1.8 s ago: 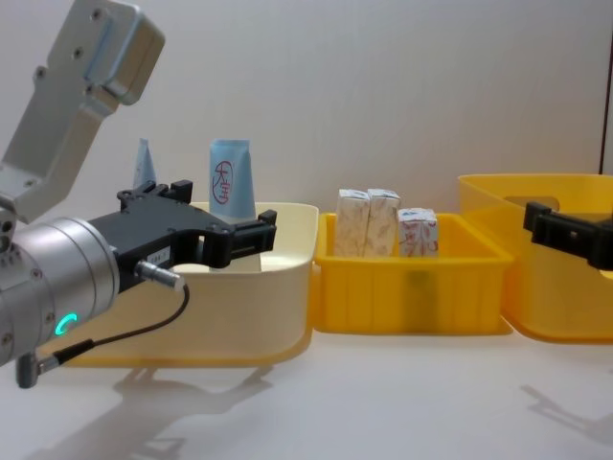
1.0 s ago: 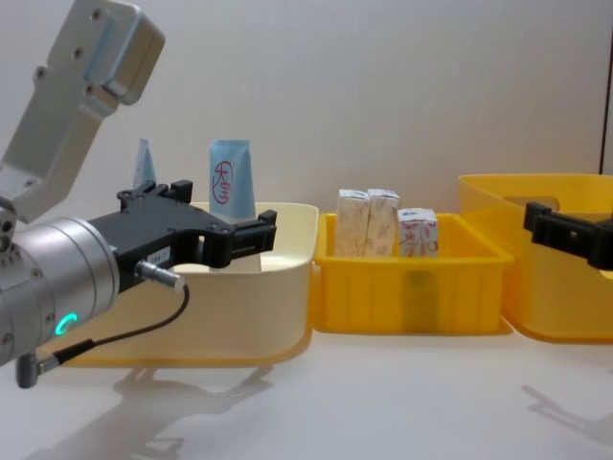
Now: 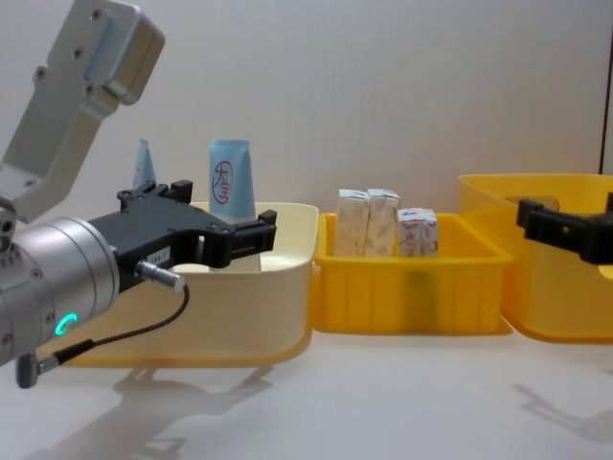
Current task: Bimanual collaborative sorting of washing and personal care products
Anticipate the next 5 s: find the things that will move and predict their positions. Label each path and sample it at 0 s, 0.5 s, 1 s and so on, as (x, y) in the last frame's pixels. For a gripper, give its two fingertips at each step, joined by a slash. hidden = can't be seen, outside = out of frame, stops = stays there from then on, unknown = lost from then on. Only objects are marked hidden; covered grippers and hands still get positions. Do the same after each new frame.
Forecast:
red-patterned tissue pack: (419, 265) (419, 265) (419, 265) (419, 265) (419, 265) (419, 265) (417, 265) (411, 264) (405, 264) (404, 264) (407, 250)
right gripper: (522, 213)/(611, 205) (487, 190)/(574, 184) (452, 166)/(536, 164) (423, 165)/(506, 162) (399, 181)/(481, 176) (376, 201)/(458, 194) (359, 222)/(438, 213) (357, 233)/(424, 223) (371, 236)/(415, 228) (374, 237)/(414, 230) (379, 223)/(418, 217)

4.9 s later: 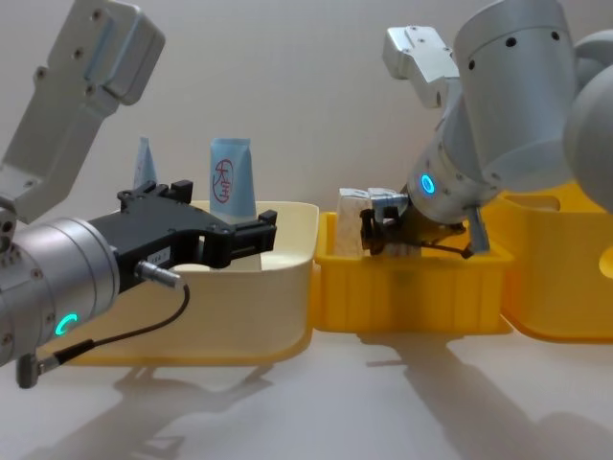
red-patterned tissue pack: (403, 264) (424, 195) (444, 127) (476, 94) (524, 112) (569, 122) (600, 245) (605, 276) stops
left gripper: (185, 189)/(271, 224) (185, 189)/(271, 224) (185, 189)/(271, 224) (185, 189)/(271, 224) (185, 189)/(271, 224) (185, 189)/(271, 224) (185, 189)/(271, 224) (186, 186)/(273, 220) (161, 164)/(251, 199) (126, 142)/(222, 175) (93, 160)/(188, 184)
right gripper: (374, 237)/(413, 230) (397, 169)/(436, 164) (420, 101)/(460, 98) (453, 68)/(493, 66) (502, 86)/(542, 84) (549, 94)/(589, 92) (560, 91)/(610, 90) stops

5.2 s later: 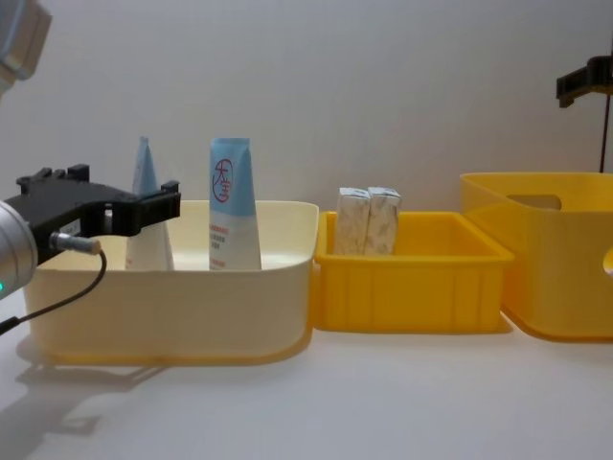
blue and white tube: (148, 237) (148, 237) (148, 237) (147, 236) (143, 235) (136, 233) (135, 232) (134, 232) (136, 232) (144, 209) (156, 144)
left gripper: (80, 175)/(173, 195) (85, 184)/(172, 205) (89, 195)/(170, 217) (98, 202)/(175, 224) (108, 208)/(175, 228) (121, 213)/(168, 226) (128, 215)/(164, 224) (130, 215)/(161, 223) (132, 214)/(163, 223) (142, 190)/(172, 200) (154, 128)/(183, 138)

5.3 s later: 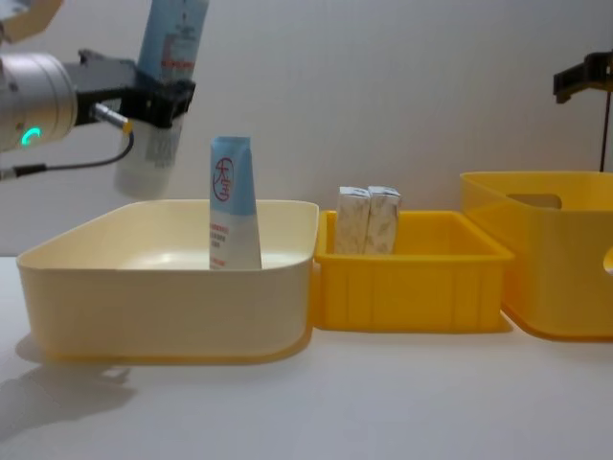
blue and white tube: (164, 94) (167, 43) (177, 17) (188, 4) (195, 0) (197, 0) (190, 0) (190, 0) (193, 1) (195, 2) (198, 2)
left gripper: (161, 83)/(190, 92) (169, 30)/(196, 36) (181, 2)/(205, 3) (188, 0)/(210, 0) (191, 0)/(213, 0) (190, 0)/(212, 0) (182, 0)/(204, 0) (183, 0)/(205, 0) (185, 0)/(207, 0) (188, 0)/(210, 0) (191, 0)/(213, 0)
right gripper: (557, 85)/(611, 85) (526, 60)/(599, 63) (475, 57)/(542, 57) (410, 96)/(464, 79) (368, 105)/(419, 84) (336, 90)/(389, 71) (312, 29)/(369, 18) (281, 40)/(339, 26) (260, 50)/(319, 34) (240, 61)/(299, 41) (224, 70)/(283, 47)

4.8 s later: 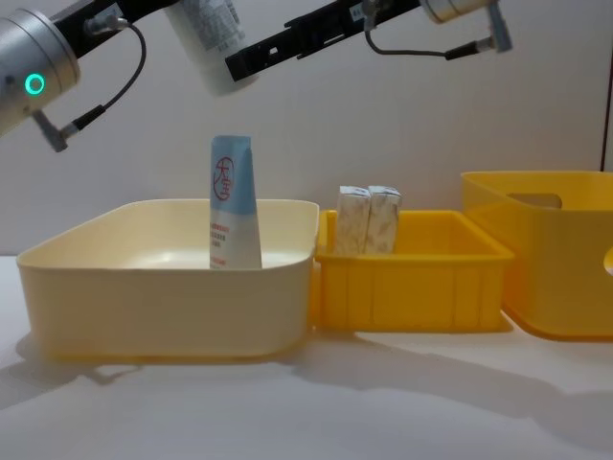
blue and white tube: (196, 2) (200, 3) (203, 3) (204, 4) (204, 4) (204, 4) (206, 3) (223, 0) (294, 0) (397, 0) (473, 31)
left gripper: (190, 0)/(212, 0) (193, 0)/(216, 0) (196, 0)/(218, 0) (197, 0)/(219, 0) (197, 0)/(219, 0) (197, 0)/(219, 0) (191, 0)/(229, 0) (188, 0)/(237, 0) stops
right gripper: (230, 69)/(289, 47) (215, 71)/(273, 48) (203, 80)/(257, 54) (201, 76)/(238, 57) (201, 72)/(221, 60) (201, 72)/(218, 60) (201, 71)/(218, 60) (221, 64)/(238, 53) (296, 44)/(313, 34) (399, 42)/(415, 33) (475, 77)/(491, 67)

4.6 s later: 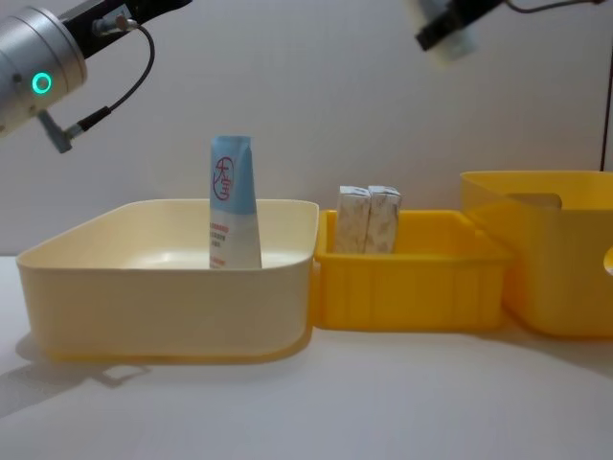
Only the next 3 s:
blue and white tube: (419, 0) (486, 39) (553, 78) (588, 141) (601, 219) (608, 265) (608, 265)
right gripper: (420, 43)/(436, 34) (489, 85)/(505, 76) (558, 127)/(574, 118) (578, 142)/(605, 133) (566, 138)/(610, 129) (558, 136)/(611, 126) (557, 135)/(611, 126)

